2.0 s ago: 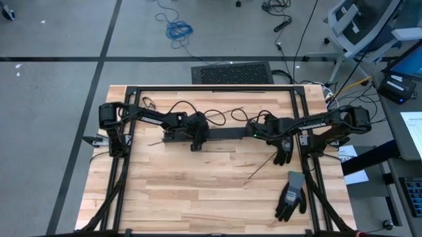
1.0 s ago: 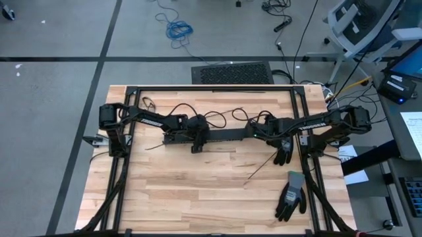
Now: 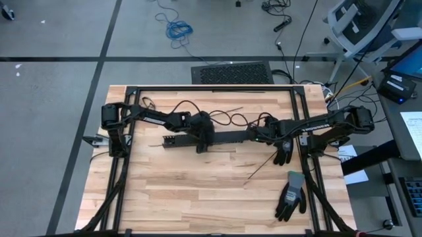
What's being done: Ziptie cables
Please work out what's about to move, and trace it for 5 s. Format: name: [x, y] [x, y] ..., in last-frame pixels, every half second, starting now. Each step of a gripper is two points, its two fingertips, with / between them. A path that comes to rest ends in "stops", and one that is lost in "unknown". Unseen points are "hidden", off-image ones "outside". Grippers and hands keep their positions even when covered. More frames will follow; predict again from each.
black zip tie: [166, 145] [166, 145] [166, 145] [162, 145] [165, 142] [161, 147] [155, 153] [154, 151] [153, 151] [151, 151] [149, 151]
robot's left gripper: [211, 135]/[212, 146] [196, 126]/[197, 139] [168, 135]/[172, 147] [168, 138]/[172, 149] [169, 135]/[173, 147] [168, 137]/[171, 149] [169, 142]/[171, 153] stops
robot's right gripper: [257, 133]/[257, 133] [261, 134]/[261, 134] [261, 133]/[261, 133] [259, 133]/[259, 133] [258, 133]/[258, 133] [258, 133]/[258, 133] [257, 133]/[257, 133] [257, 133]/[257, 133] [263, 126]/[263, 126] [251, 128]/[251, 128] [255, 132]/[255, 132]

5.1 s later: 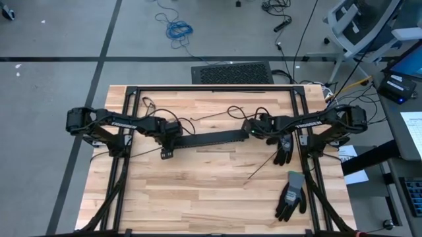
black slotted cable duct: [206, 140] [208, 142] [209, 142] [209, 142] [208, 144] [208, 144] [207, 145] [206, 145] [202, 145] stops
black duct cover: [208, 138] [208, 140] [210, 140] [209, 140] [209, 142] [208, 142] [207, 143] [206, 143] [202, 143] stops
robot's left gripper: [170, 141]/[171, 150] [173, 140]/[174, 149] [176, 140]/[176, 149] [177, 139]/[178, 148] [178, 143]/[179, 155] [180, 129]/[182, 142] [164, 139]/[169, 150] [165, 137]/[170, 149] [156, 133]/[162, 145] [145, 137]/[152, 149] [151, 138]/[157, 150]
robot's right gripper: [253, 132]/[253, 132] [252, 139]/[252, 139] [246, 138]/[246, 138] [248, 136]/[248, 136] [248, 137]/[248, 137] [265, 140]/[265, 140] [265, 142]/[265, 142] [264, 144]/[264, 144] [248, 146]/[248, 146] stops

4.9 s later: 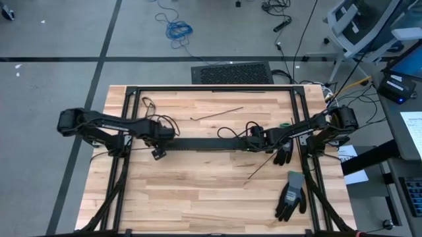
robot's left gripper: [152, 138]/[158, 150] [147, 129]/[154, 141] [155, 132]/[163, 143] [154, 133]/[163, 144] [161, 136]/[169, 146] [180, 109]/[182, 120] [164, 112]/[160, 128] [167, 127]/[162, 140] [171, 132]/[167, 145] [172, 139]/[168, 153] [172, 140]/[168, 154]
robot's right gripper: [247, 146]/[247, 146] [246, 146]/[246, 146] [246, 146]/[246, 146] [246, 146]/[246, 146] [251, 148]/[251, 148] [245, 130]/[245, 130] [266, 130]/[266, 130] [264, 153]/[263, 152] [263, 150]/[262, 149] [250, 148]/[249, 147] [247, 151]/[247, 149]

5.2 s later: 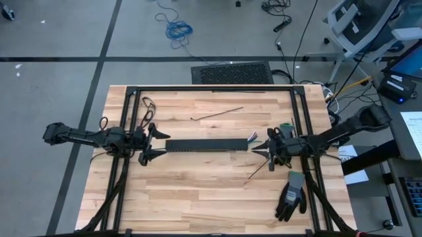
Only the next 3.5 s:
robot's right gripper: [250, 151]/[250, 149] [262, 142]/[262, 140] [273, 129]/[273, 127] stops

